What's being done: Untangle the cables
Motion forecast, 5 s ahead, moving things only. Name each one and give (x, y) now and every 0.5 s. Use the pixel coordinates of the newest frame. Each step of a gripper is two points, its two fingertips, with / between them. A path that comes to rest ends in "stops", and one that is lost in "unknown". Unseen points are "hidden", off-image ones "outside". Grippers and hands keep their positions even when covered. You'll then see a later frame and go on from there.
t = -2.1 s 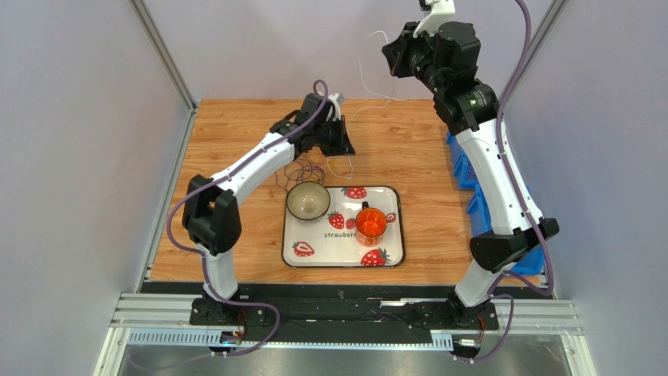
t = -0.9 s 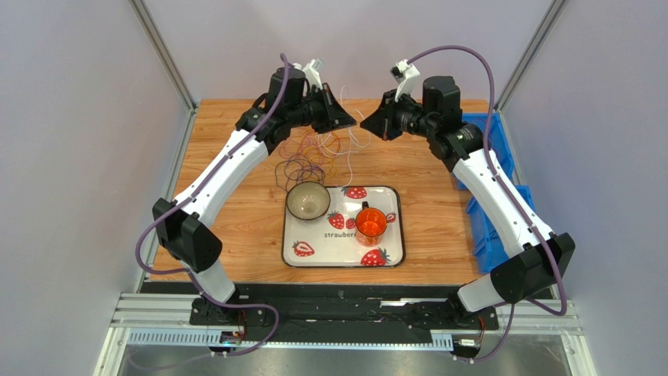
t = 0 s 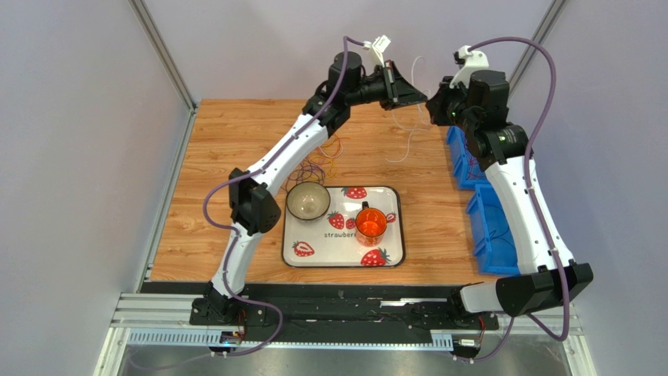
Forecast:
long white cable: (410, 120) (454, 141) (466, 142) (465, 147) (459, 156) (457, 168) (457, 168) (456, 169) (452, 169) (471, 150) (476, 133)
robot's left gripper: (427, 98)/(427, 98) (474, 128)/(474, 128) (483, 124)/(483, 124) (472, 135)/(480, 130) (458, 153)/(470, 145) (446, 151)/(458, 142) (448, 154)/(458, 146) (449, 156)/(458, 149) (449, 158)/(458, 151) (424, 163)/(436, 156) (384, 175)/(402, 173)
robot's right gripper: (427, 104)/(427, 104) (466, 109)/(466, 109) (501, 122)/(501, 122) (494, 132)/(494, 132) (498, 120)/(498, 120) (471, 126)/(487, 135) (448, 126)/(463, 139) (439, 133)/(450, 146) (438, 140)/(438, 140) (475, 99)/(475, 99) (491, 82)/(491, 82)

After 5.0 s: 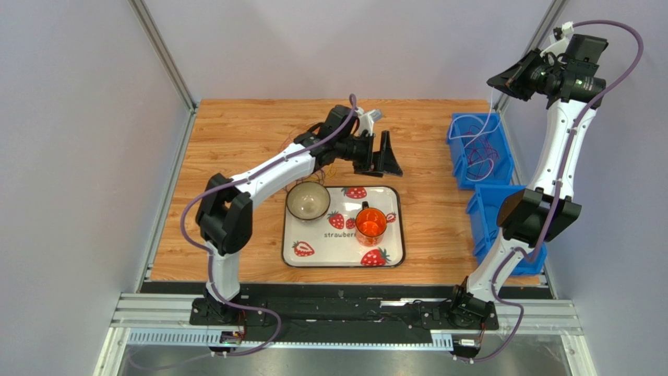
long white cable: (476, 133) (477, 141) (485, 140) (490, 143) (486, 149) (482, 155) (481, 158) (479, 158) (478, 155) stops
robot's left gripper: (384, 175)/(402, 173) (334, 177)/(357, 184) (270, 200)/(298, 210) (258, 210)/(286, 220) stops
robot's right gripper: (491, 82)/(491, 82) (500, 87)/(500, 87) (518, 88)/(518, 88) (516, 99)/(516, 99) (482, 113)/(482, 113) (474, 127)/(474, 127) (471, 135)/(471, 135) (461, 142)/(461, 142) (466, 141)/(472, 143) (475, 113)/(486, 116) (427, 125)/(440, 127)

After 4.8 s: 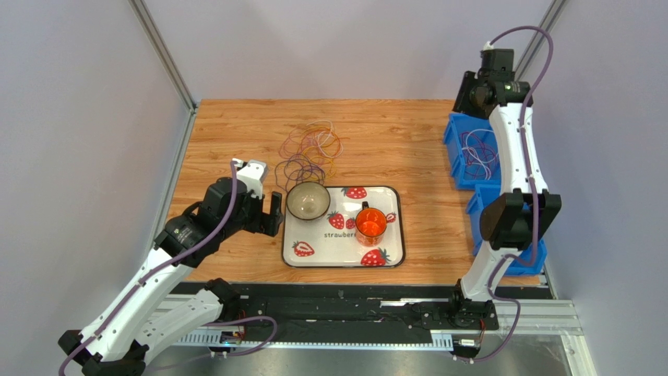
robot's left gripper: (253, 207)/(282, 216) (256, 208)/(284, 216) (262, 202)/(292, 207) (282, 169)/(311, 171) (285, 140)/(313, 138) (293, 129)/(314, 127) (300, 131)/(319, 130) (298, 130)/(313, 127) (298, 136)/(312, 133) (304, 138)/(308, 137) (306, 139)/(306, 139)
robot's right gripper: (456, 110)/(469, 114) (395, 171)/(409, 172) (390, 203)/(408, 204) (384, 213)/(400, 213) (388, 212)/(402, 213) (387, 212)/(401, 213) stops

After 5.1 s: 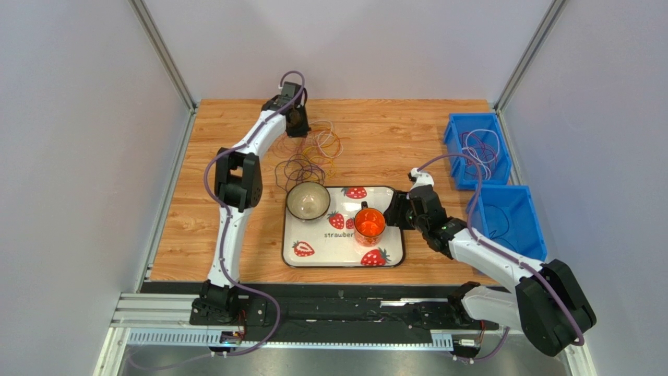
pink cable: (297, 143) (301, 127) (313, 135) (331, 145) (346, 151) (351, 160) (351, 162) (356, 160) (364, 149) (388, 135) (442, 130)
robot's left gripper: (305, 135)/(305, 135) (303, 102)/(303, 102) (317, 115)/(317, 115) (339, 129)/(339, 129) (354, 136)/(354, 136) (360, 145)/(360, 145) (358, 145)/(358, 145) (360, 148)/(360, 148) (353, 146)/(362, 139) (287, 157)/(308, 148) (252, 209)/(278, 207)
robot's right gripper: (384, 215)/(398, 216) (389, 206)/(405, 207) (388, 167)/(407, 166) (356, 169)/(369, 166) (350, 155)/(359, 154) (351, 149)/(359, 149) (357, 157)/(367, 158) (356, 158)/(357, 158) (362, 147)/(362, 147) (390, 120)/(390, 120) (446, 116)/(446, 116)

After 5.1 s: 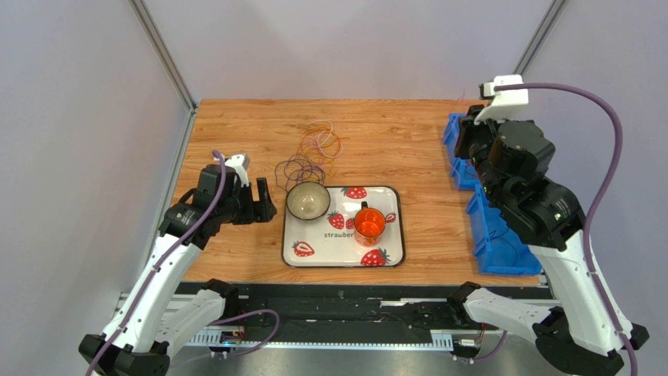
pink cable: (460, 129) (494, 185) (506, 216) (504, 219) (502, 218) (498, 221) stops
robot's left gripper: (249, 212)/(275, 210) (248, 211)/(274, 210) (250, 211)/(275, 210) (251, 212)/(277, 211) (251, 212)/(277, 211) (252, 213)/(277, 212) (252, 213)/(277, 211) (262, 191)/(285, 188) (282, 153)/(304, 149) (294, 130)/(311, 126) (309, 134)/(322, 130)
robot's right gripper: (462, 119)/(462, 119) (520, 138)/(520, 138) (540, 166)/(540, 166) (537, 190)/(537, 190) (520, 193)/(520, 193) (506, 180)/(539, 203) (465, 163)/(496, 179) (398, 172)/(428, 174) (384, 201)/(414, 201) (391, 205)/(421, 208) (391, 202)/(419, 205)

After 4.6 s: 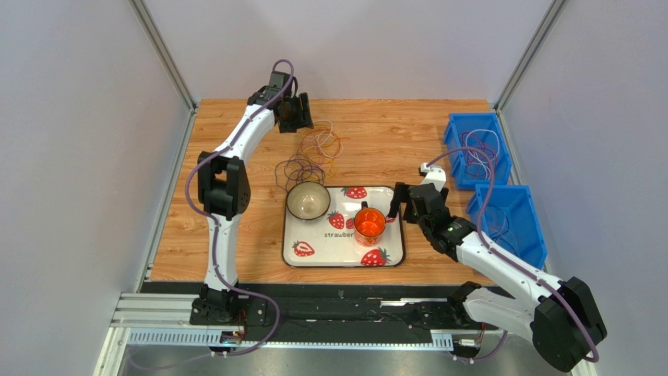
orange cable: (322, 145) (322, 145) (322, 145) (322, 145) (322, 145) (322, 140) (319, 120) (313, 95) (324, 108) (330, 115) (324, 104)
coiled white cable: (327, 140) (327, 140) (327, 140) (327, 140) (327, 140) (327, 140) (324, 136) (323, 149) (332, 160) stops
robot's left gripper: (297, 130)/(313, 127) (312, 133)/(325, 130) (313, 133)/(325, 130) (313, 131)/(324, 127) (317, 134)/(322, 132) (319, 125)/(319, 125) (319, 87)/(319, 87) (286, 25)/(286, 25) (303, 105)/(303, 105) (300, 79)/(300, 79) (298, 75)/(298, 75)
robot's right gripper: (391, 204)/(421, 207) (390, 203)/(419, 206) (389, 206)/(417, 208) (389, 205)/(416, 208) (387, 205)/(414, 207) (386, 204)/(413, 206) (386, 205)/(413, 206) (386, 205)/(413, 206) (385, 205)/(412, 206) (366, 163)/(395, 161) (342, 158)/(368, 154)

